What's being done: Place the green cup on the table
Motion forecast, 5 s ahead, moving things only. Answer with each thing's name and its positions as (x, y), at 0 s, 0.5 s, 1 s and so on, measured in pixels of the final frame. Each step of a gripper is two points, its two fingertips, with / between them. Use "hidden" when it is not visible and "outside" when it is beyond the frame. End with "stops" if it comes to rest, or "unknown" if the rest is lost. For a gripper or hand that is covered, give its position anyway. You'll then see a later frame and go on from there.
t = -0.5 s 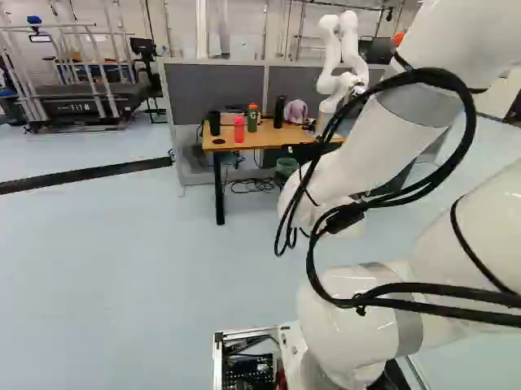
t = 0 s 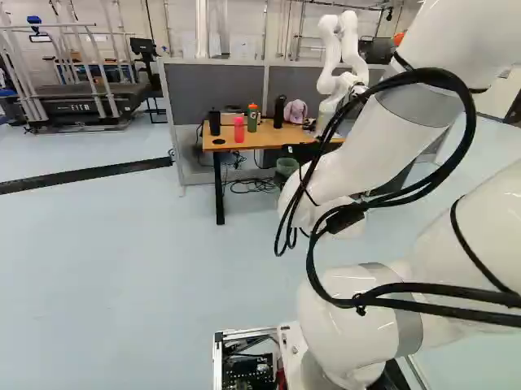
green cup: (287, 171) (287, 171) (287, 171) (287, 169) (287, 159) (287, 151) hidden hidden hidden hidden hidden
robot gripper: (276, 175)/(300, 173) (276, 175)/(300, 173) (276, 175)/(300, 173) (276, 173)/(300, 171) (275, 162)/(299, 161) (275, 153)/(299, 151) (277, 146)/(299, 144) (278, 138)/(300, 137) (279, 142)/(299, 141) (279, 146)/(299, 145) (279, 152)/(299, 151)

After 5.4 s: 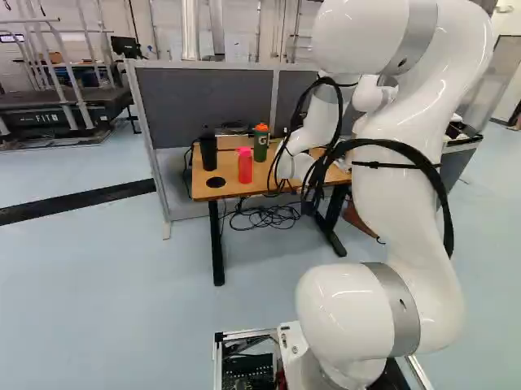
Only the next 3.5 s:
robot gripper: (279, 155)/(299, 154) (272, 153)/(307, 152) (273, 151)/(308, 150) (272, 152)/(309, 152) (272, 154)/(310, 153) (271, 157)/(311, 156) (269, 164)/(312, 163) (268, 171)/(313, 170)

